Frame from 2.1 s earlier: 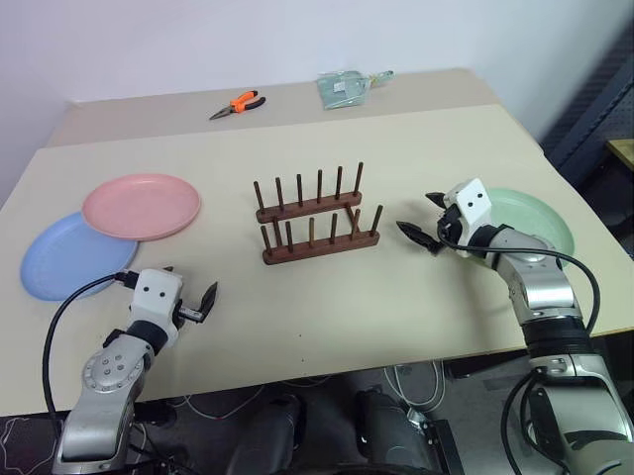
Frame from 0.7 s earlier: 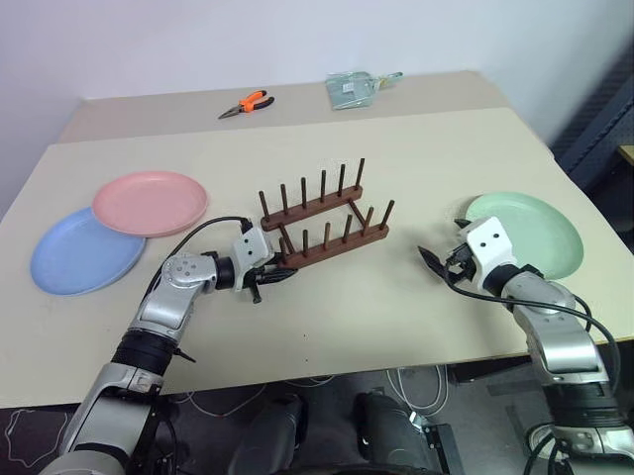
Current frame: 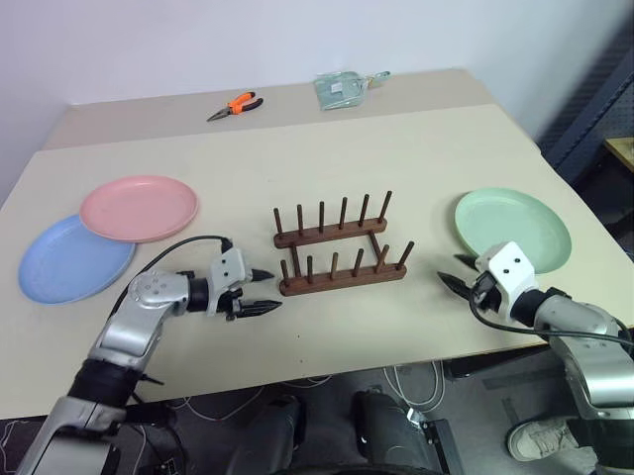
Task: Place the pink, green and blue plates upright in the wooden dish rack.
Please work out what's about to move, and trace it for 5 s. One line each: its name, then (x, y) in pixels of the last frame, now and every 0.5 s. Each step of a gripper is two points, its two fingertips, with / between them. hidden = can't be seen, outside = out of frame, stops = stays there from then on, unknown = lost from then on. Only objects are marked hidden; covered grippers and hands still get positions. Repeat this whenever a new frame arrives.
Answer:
wooden dish rack: (340, 247) (349, 238) (341, 216) stops
pink plate: (139, 209) (156, 202) (147, 206) (147, 206) (148, 203) (160, 170) (293, 89) (329, 107) (353, 121) (394, 132) (416, 142)
green plate: (513, 231) (527, 238) (518, 235) stops
blue plate: (77, 256) (94, 245) (84, 251) stops
left gripper: (274, 275)/(282, 303) (315, 286)/(319, 294) (300, 255)/(306, 260) (117, 178)/(160, 172) (115, 212)/(111, 205) (131, 194)/(127, 187) (243, 117)/(248, 109) (287, 113)/(296, 106) (288, 137)/(305, 141) (281, 186)/(304, 210) (283, 228)/(312, 261)
right gripper: (437, 272)/(453, 255) (384, 272)/(391, 268) (379, 256)/(385, 250) (339, 284)/(360, 248) (331, 282)/(351, 245) (358, 274)/(377, 235) (324, 188)/(346, 130) (332, 176)/(336, 149) (355, 169)/(356, 161) (385, 165)/(392, 161) (401, 167)/(412, 166)

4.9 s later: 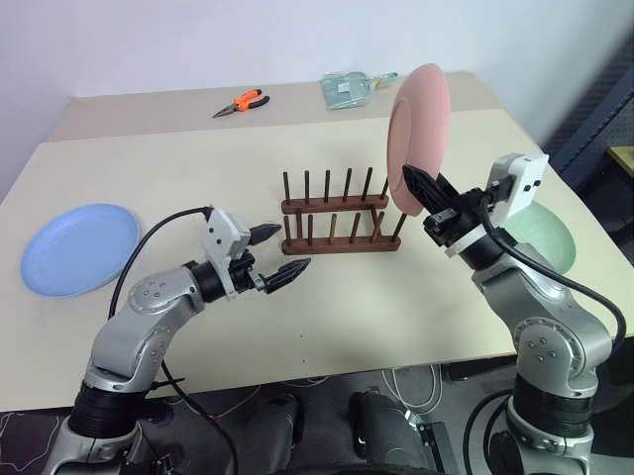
pink plate: (418, 140) (407, 152) (400, 181) (397, 181) stops
green plate: (517, 236) (517, 236) (523, 236) (531, 189) (540, 142) (528, 44) (419, 117) (352, 167) (342, 183) stops
left gripper: (282, 227)/(311, 259) (287, 234)/(316, 266) (286, 239)/(315, 274) (287, 240)/(315, 274) (287, 240)/(316, 274) (277, 231)/(306, 263) (265, 230)/(295, 261) (257, 229)/(288, 258) (251, 226)/(280, 254) (155, 239)/(175, 246) (75, 281)/(73, 273)
right gripper: (402, 165)/(413, 163) (395, 175)/(406, 175) (393, 198)/(433, 175) (437, 176)/(463, 160) (480, 155)/(493, 145) (494, 50)/(517, 49) (406, 97)/(422, 98) (348, 126)/(364, 124) (321, 117)/(362, 98) (288, 186)/(317, 133) (266, 248)/(274, 181)

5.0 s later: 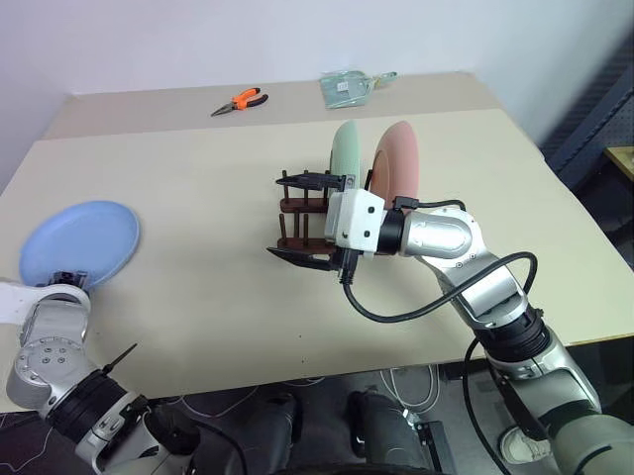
pink plate: (394, 184) (397, 184) (402, 183) (413, 186) (418, 186) (414, 186) (413, 186) (413, 186) (414, 186) (421, 187) (423, 187)
green plate: (344, 183) (347, 184) (363, 192) (364, 192) (367, 192) (364, 192) (364, 192) (364, 192) (364, 192) (369, 192) (370, 192)
blue plate: (79, 247) (175, 128) (253, 77) (253, 79) (266, 35) (276, 96) (279, 143) (289, 172) (283, 182) (289, 183) (291, 183)
left gripper: (75, 281)/(73, 273) (125, 163)/(122, 154) (186, 107)/(190, 98) (178, 84)/(189, 79) (100, 199)/(137, 193) (179, 231)/(209, 233) (208, 241)/(236, 248) (214, 241)/(241, 249) (224, 244)/(251, 253) (249, 257)/(272, 271) (266, 264)/(287, 282)
right gripper: (266, 248)/(274, 181) (274, 221)/(286, 157) (274, 172)/(270, 115) (269, 161)/(263, 152) (255, 101)/(267, 90) (268, 116)/(282, 115) (271, 140)/(284, 141) (280, 152)/(295, 154) (286, 156)/(314, 153) (371, 212)/(376, 206) (388, 232)/(389, 228)

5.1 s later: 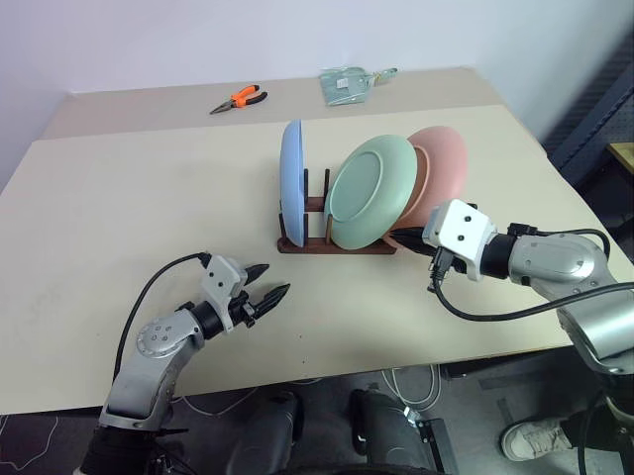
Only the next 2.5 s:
pink plate: (423, 187) (413, 185) (420, 186) (426, 188) (414, 187) (402, 186)
green plate: (371, 192) (359, 185) (350, 183) stops
left gripper: (269, 265)/(290, 284) (272, 267)/(293, 286) (275, 268)/(295, 287) (276, 268)/(296, 287) (240, 268)/(263, 285) (204, 268)/(230, 283)
right gripper: (388, 235)/(389, 231) (374, 223)/(376, 217) (389, 249)/(391, 245) (432, 237)/(434, 233) (432, 241)/(434, 236) (433, 245)/(435, 240)

